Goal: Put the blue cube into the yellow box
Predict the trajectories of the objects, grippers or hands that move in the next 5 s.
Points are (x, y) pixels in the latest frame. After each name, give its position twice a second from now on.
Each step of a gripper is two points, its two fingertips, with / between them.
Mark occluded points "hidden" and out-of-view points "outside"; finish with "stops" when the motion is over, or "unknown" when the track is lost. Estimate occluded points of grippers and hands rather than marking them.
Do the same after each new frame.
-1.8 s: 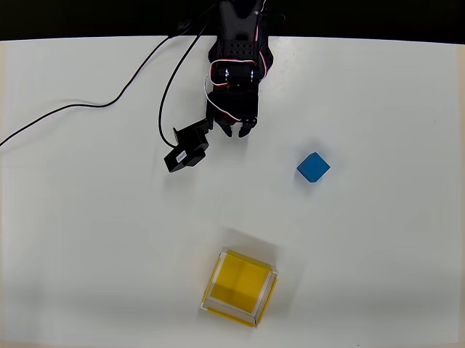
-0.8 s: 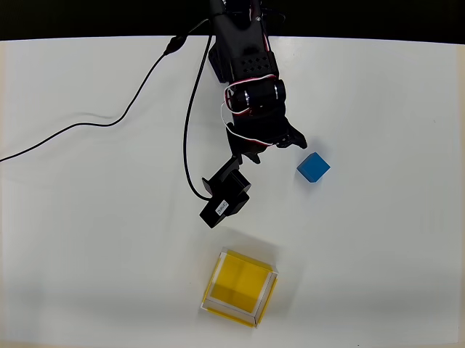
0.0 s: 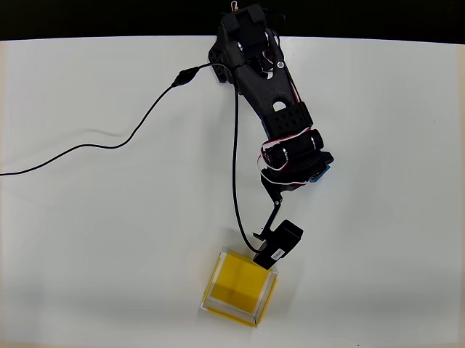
blue cube: (313, 167) hidden hidden hidden hidden hidden hidden hidden hidden (134, 226) (96, 220)
gripper: (288, 186)/(327, 165) (293, 184)/(329, 163) (305, 184)/(339, 162) (304, 175)/(336, 155) (302, 176)/(333, 157) (302, 179)/(324, 168) (300, 174)/(318, 166) (295, 189)/(314, 180) (267, 257)/(287, 249) (227, 285)/(245, 282) (178, 264)/(213, 269)

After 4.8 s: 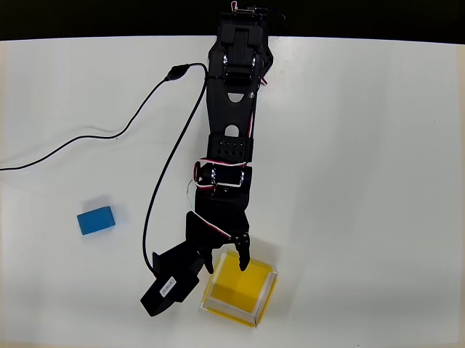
blue cube: (96, 220) (96, 220) (96, 220) (96, 220) (96, 220) (96, 220) (95, 220) (91, 218) (85, 215) (103, 234) (163, 281)
gripper: (213, 275)/(237, 273) (110, 228)/(139, 250) (75, 195)/(92, 226) (75, 204)/(82, 239) (98, 208)/(104, 241) (100, 200)/(104, 233) (97, 202)/(101, 232) (94, 204)/(99, 226) (89, 201)/(93, 218) (92, 212)/(99, 228) (153, 275)/(171, 286)

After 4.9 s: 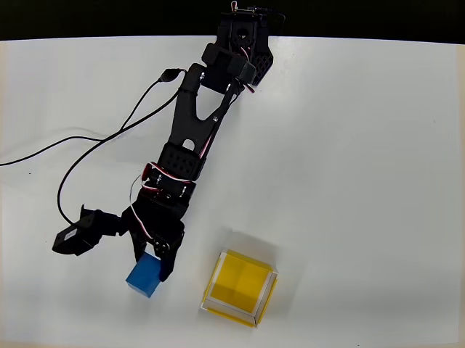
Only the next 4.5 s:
blue cube: (145, 275) (221, 298) (239, 300) (245, 299) (249, 298) stops
gripper: (137, 266)/(153, 278) (214, 300)/(236, 303) (228, 296)/(249, 299) (222, 292)/(243, 296) (217, 294)/(251, 299) (214, 278)/(231, 279) (218, 203)/(228, 204) (217, 167)/(227, 168) (228, 135)/(241, 137) (228, 135)/(241, 137)

